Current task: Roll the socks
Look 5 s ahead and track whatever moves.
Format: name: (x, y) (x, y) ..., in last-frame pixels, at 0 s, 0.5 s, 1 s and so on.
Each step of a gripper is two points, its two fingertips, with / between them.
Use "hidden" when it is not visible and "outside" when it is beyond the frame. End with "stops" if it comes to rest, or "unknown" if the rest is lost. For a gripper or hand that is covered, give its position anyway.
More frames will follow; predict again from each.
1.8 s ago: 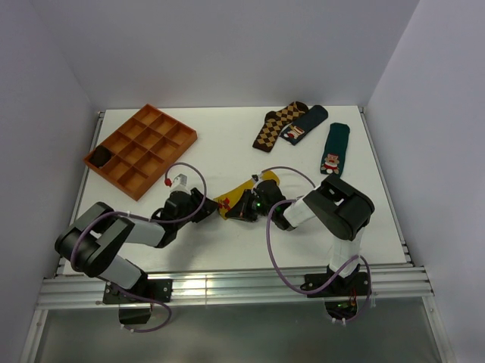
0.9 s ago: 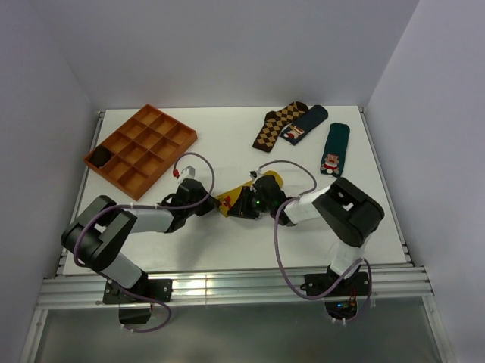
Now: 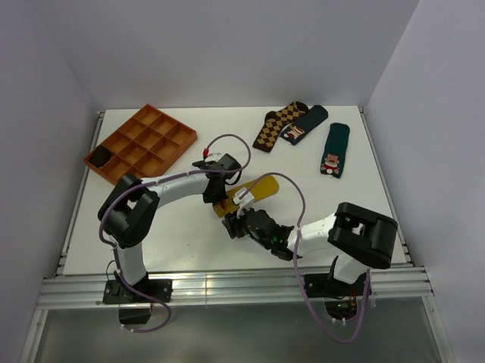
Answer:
yellow sock: (246, 197) (247, 195) (249, 197) (250, 198) (252, 200) stops
robot's left gripper: (214, 201)/(214, 201) (214, 202)/(214, 202) (215, 203)/(215, 203) (216, 203)/(216, 203) (206, 195)/(220, 192) (207, 199)/(219, 194) (205, 196)/(215, 190) (214, 197)/(225, 192) (225, 199)/(237, 198) (237, 200)/(247, 201) (241, 200)/(241, 200)
robot's right gripper: (222, 220)/(233, 212) (213, 220)/(223, 210) (213, 217)/(222, 209) (219, 213)/(219, 213) (223, 219)/(223, 219) (225, 218)/(225, 218) (230, 218)/(230, 218) stops

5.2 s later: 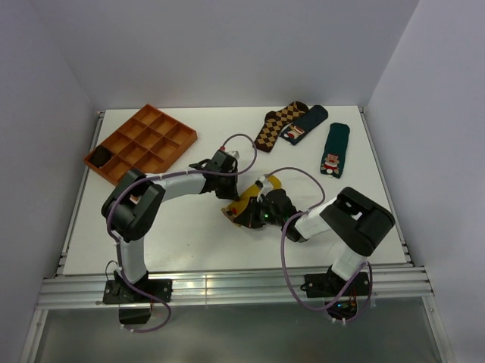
robot's left gripper: (237, 198)/(237, 198) (234, 197)/(234, 197) (218, 192)/(232, 189) (204, 210)/(216, 203) (217, 213)/(226, 207) (223, 213)/(229, 209) (229, 209)/(231, 208) stops
robot's right gripper: (236, 220)/(236, 220) (240, 218)/(240, 218) (238, 218)/(238, 218) (238, 218)/(238, 218) (238, 218)/(238, 218) (237, 218)/(237, 218) (239, 216)/(241, 216) (240, 208)/(249, 203) (234, 218)/(243, 210) (229, 219)/(237, 210) (232, 216)/(234, 215)

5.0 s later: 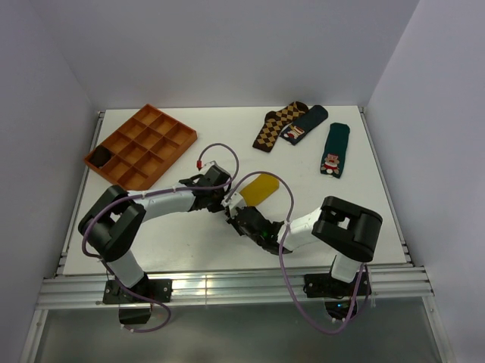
yellow sock: (254, 193) (250, 195) (248, 197) (249, 197) (249, 197) (249, 196) (249, 196) (250, 194) (251, 193) (247, 193) (237, 195)
robot's left gripper: (227, 208)/(229, 207) (210, 208)/(224, 199) (210, 208)/(222, 199) (215, 214)/(226, 206) (221, 211)/(230, 205) (228, 209)/(230, 208) (227, 207)/(230, 206) (228, 207)/(230, 207) (228, 208)/(230, 207) (218, 211)/(229, 206) (202, 215)/(215, 205)
robot's right gripper: (232, 216)/(234, 215) (231, 216)/(232, 215) (234, 216)/(235, 216) (235, 215)/(236, 215) (235, 216)/(236, 217) (238, 215)/(240, 215) (239, 208)/(247, 204) (232, 216)/(240, 208) (233, 219)/(239, 213) (232, 215)/(232, 215) (227, 216)/(227, 216)

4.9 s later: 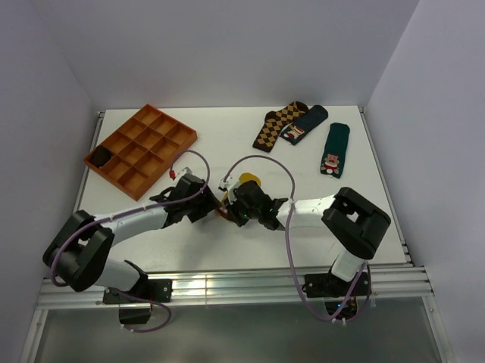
yellow sock: (239, 195) (231, 196) (230, 196) (230, 196) (231, 196) (232, 194) (233, 194) (233, 194) (230, 193) (227, 193) (222, 194)
robot's left gripper: (206, 213)/(220, 204) (200, 216)/(211, 206) (203, 217)/(213, 208) (208, 214)/(216, 206) (213, 210)/(215, 208) (215, 207)/(216, 207) (215, 208)/(216, 208) (215, 209)/(216, 209) (212, 208)/(214, 207) (195, 213)/(209, 201) (190, 214)/(201, 203)
robot's right gripper: (229, 216)/(229, 216) (225, 216)/(225, 216) (222, 215)/(222, 215) (222, 215)/(222, 215) (223, 214)/(223, 214) (226, 210)/(232, 206) (216, 213)/(222, 205) (216, 219)/(222, 211) (218, 211)/(218, 211) (215, 211)/(215, 211) (212, 210)/(212, 210)

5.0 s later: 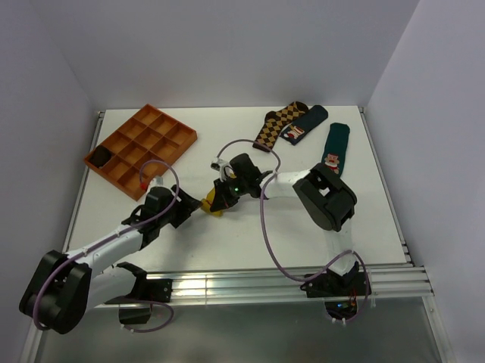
robot's left gripper: (190, 214)/(201, 203) (196, 213)/(206, 204) (202, 210)/(210, 202) (209, 205)/(210, 205) (211, 206)/(211, 206) (211, 206)/(212, 206) (211, 206)/(212, 205) (196, 212)/(210, 202) (190, 209)/(202, 198) (196, 210)/(207, 200) (203, 211)/(213, 202)
robot's right gripper: (212, 210)/(212, 210) (214, 210)/(214, 210) (214, 210)/(214, 210) (216, 211)/(217, 210) (221, 214)/(227, 208) (216, 216)/(223, 207) (217, 213)/(219, 210) stops

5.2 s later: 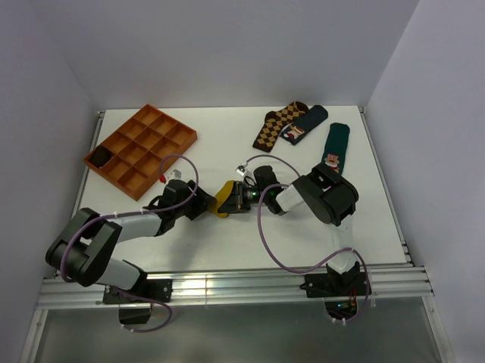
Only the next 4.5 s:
yellow sock: (227, 198) (228, 198) (231, 200) (234, 200) (236, 200) (236, 199) (231, 198) (226, 197) stops
robot's left gripper: (206, 208)/(215, 200) (211, 205)/(214, 203) (214, 206)/(217, 204) (217, 205)/(221, 203) (218, 205)/(222, 204) (217, 204)/(221, 202) (205, 208)/(222, 199) (198, 207)/(212, 196) (203, 210)/(216, 200) (205, 208)/(215, 199)
robot's right gripper: (219, 212)/(220, 212) (220, 212)/(221, 212) (225, 207)/(233, 204) (223, 216)/(232, 208) (220, 218)/(228, 209) (224, 209)/(224, 209) (223, 208)/(223, 208) stops

